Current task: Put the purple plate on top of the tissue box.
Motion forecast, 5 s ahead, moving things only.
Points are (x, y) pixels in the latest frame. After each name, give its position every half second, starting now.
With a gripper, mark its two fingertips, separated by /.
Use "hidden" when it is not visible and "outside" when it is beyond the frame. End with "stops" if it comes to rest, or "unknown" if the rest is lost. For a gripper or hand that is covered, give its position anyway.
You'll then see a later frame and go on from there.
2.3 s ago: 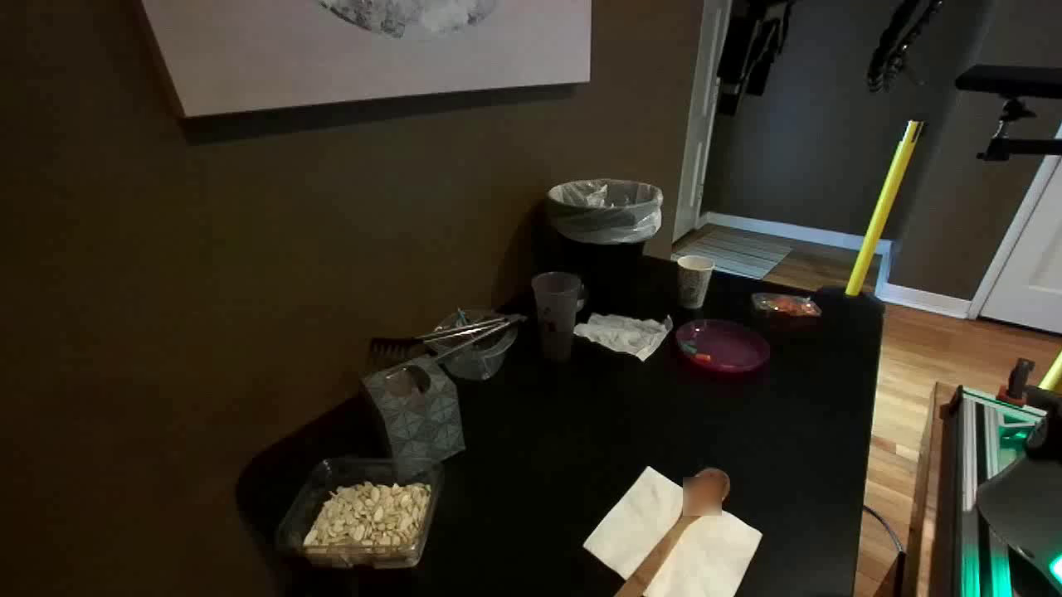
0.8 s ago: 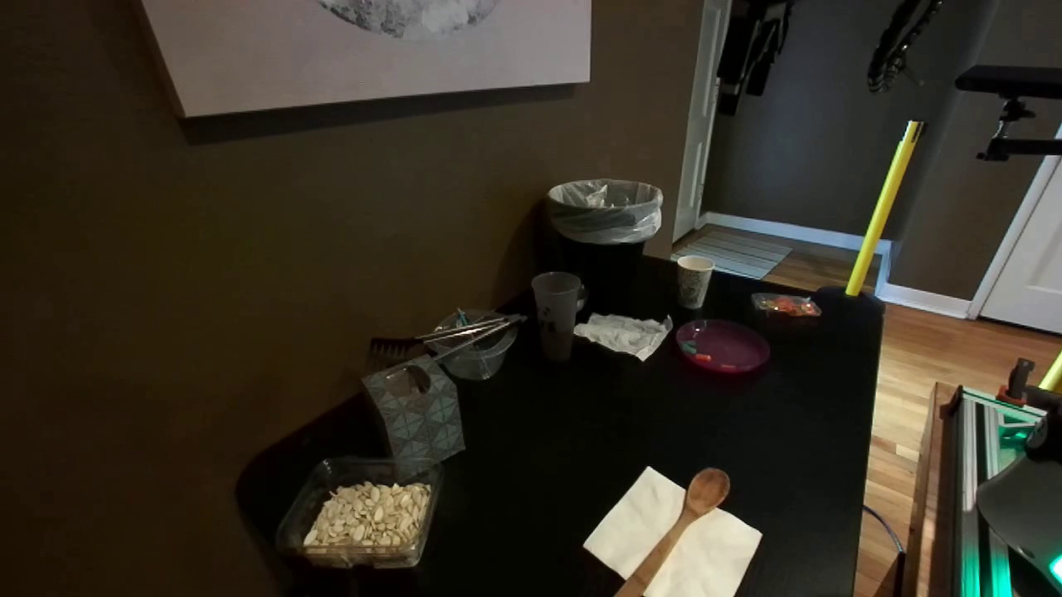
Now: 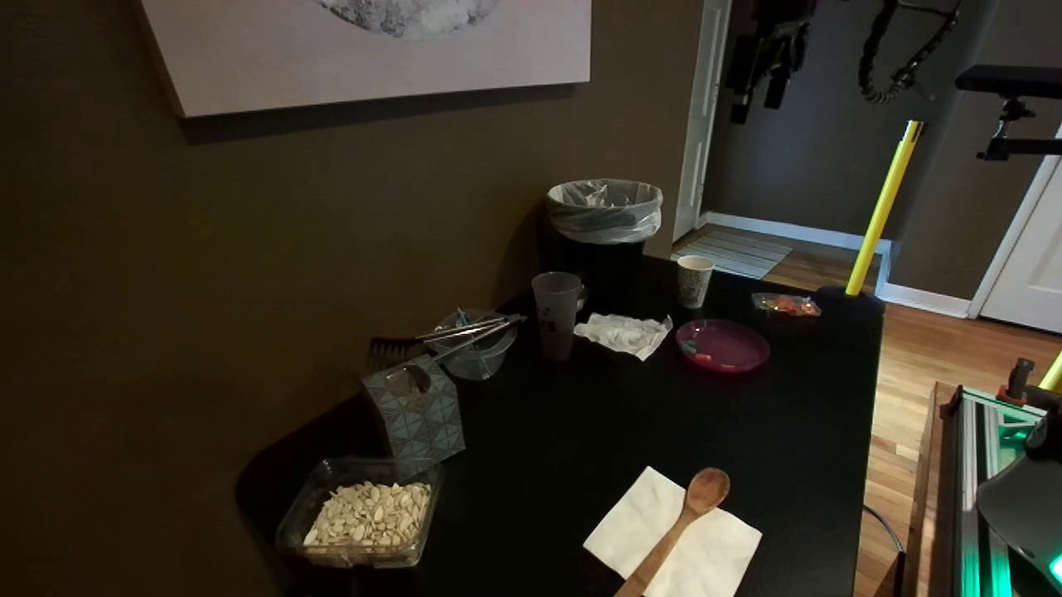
gripper: (771, 108)/(740, 123) (794, 160)/(756, 170) (796, 171)/(758, 180) (799, 200)/(759, 203) (822, 239)/(784, 240) (803, 249)/(770, 243) (796, 278)/(767, 271) (780, 284)/(754, 275) (770, 301)/(749, 291) stops

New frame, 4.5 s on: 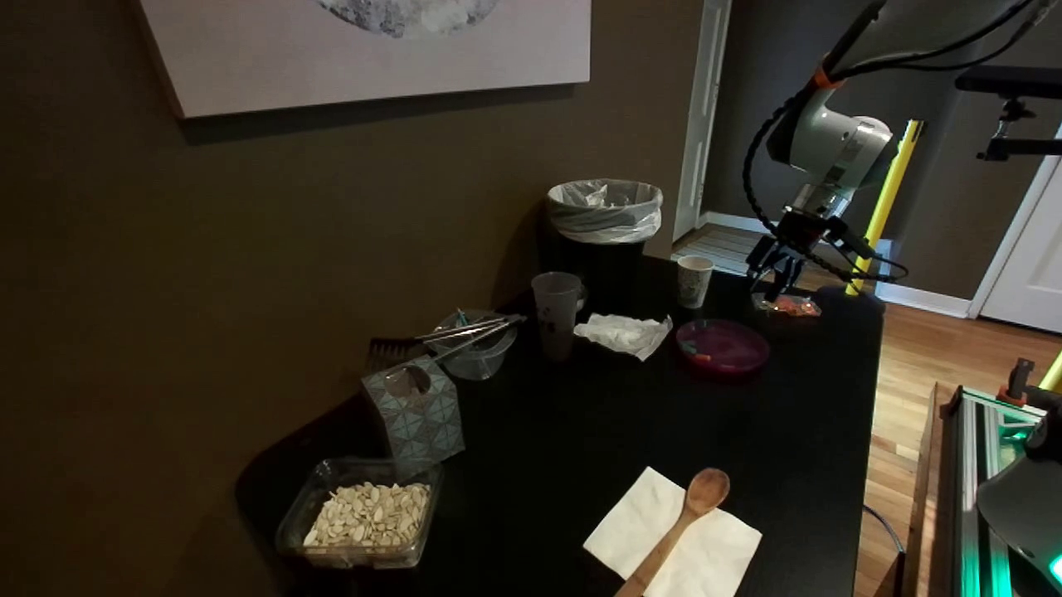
purple plate: (722, 347) (722, 347) (722, 347) (722, 347) (722, 347) (722, 347) (722, 347) (727, 342) (733, 336) (743, 343) (749, 355)
gripper: (768, 301)/(747, 291) (768, 301)/(747, 291) (771, 303)/(749, 293) (780, 312)/(754, 304) (772, 324)/(745, 316) (761, 335)/(744, 331) (755, 339)/(746, 337) (750, 337)/(749, 336) (751, 322)/(750, 322) (775, 330)/(774, 330) (771, 338)/(770, 339)

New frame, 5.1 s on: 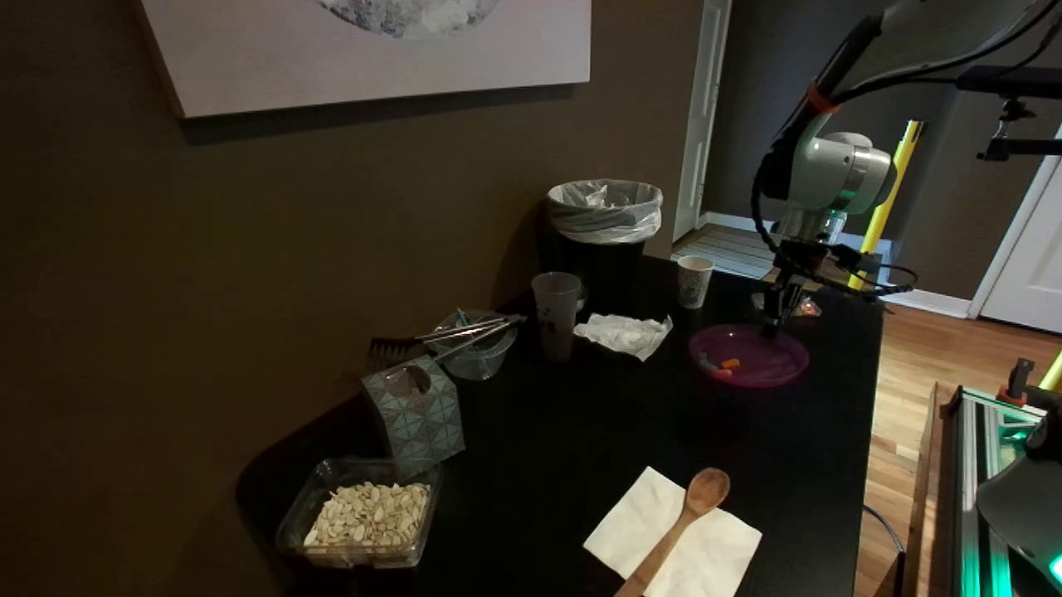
purple plate: (748, 355) (734, 354) (692, 343) (668, 332) (643, 338) (617, 374) (571, 380) (506, 398) (479, 391) (445, 382) (421, 375)
gripper: (769, 337)/(769, 337) (756, 337)/(755, 337) (713, 325)/(712, 325) (685, 301)/(684, 301) (672, 315)/(671, 315) (651, 343)/(650, 343) (609, 352)/(608, 352) (559, 369)/(558, 369) (533, 360)/(532, 360) (502, 351)/(500, 351) (483, 345)/(481, 345)

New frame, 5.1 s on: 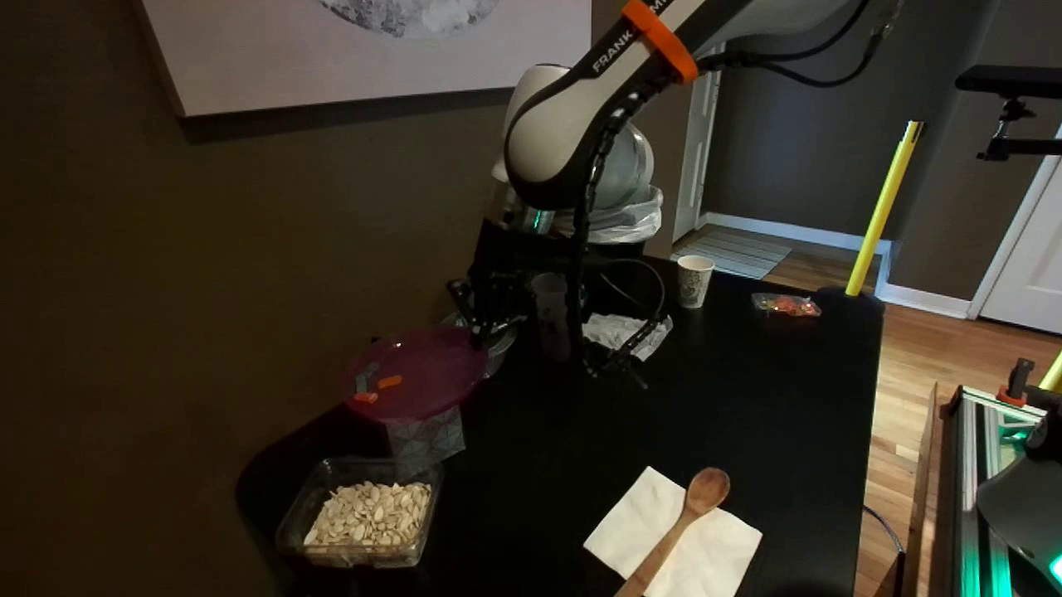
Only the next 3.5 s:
purple plate: (415, 373) (403, 372) (392, 388) (389, 378) (397, 376) stops
gripper: (479, 346)/(477, 346) (464, 348)/(462, 348) (457, 368)/(455, 368) (448, 357)/(445, 356) (457, 359)/(455, 359) (462, 363)/(460, 363) (462, 359)/(453, 359) (478, 350)/(442, 351)

